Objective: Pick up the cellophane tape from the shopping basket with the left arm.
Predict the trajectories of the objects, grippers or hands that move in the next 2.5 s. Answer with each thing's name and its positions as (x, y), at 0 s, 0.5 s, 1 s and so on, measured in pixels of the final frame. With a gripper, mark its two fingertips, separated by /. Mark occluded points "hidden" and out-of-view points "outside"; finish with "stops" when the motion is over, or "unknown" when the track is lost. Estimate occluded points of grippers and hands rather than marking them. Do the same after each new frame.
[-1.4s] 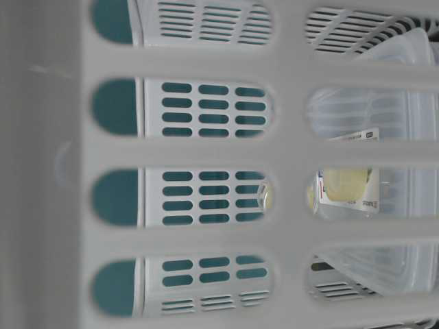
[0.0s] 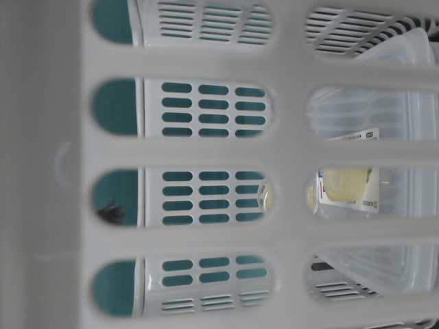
yellowish cellophane tape roll: (345, 175) (345, 175) (345, 175) (348, 177) (264, 171) (157, 164)
robot gripper: (118, 211)/(123, 219) (228, 166)/(231, 175) (289, 153)/(292, 162) (353, 162)/(359, 172) (278, 160)/(284, 170) (164, 154)/(169, 163)

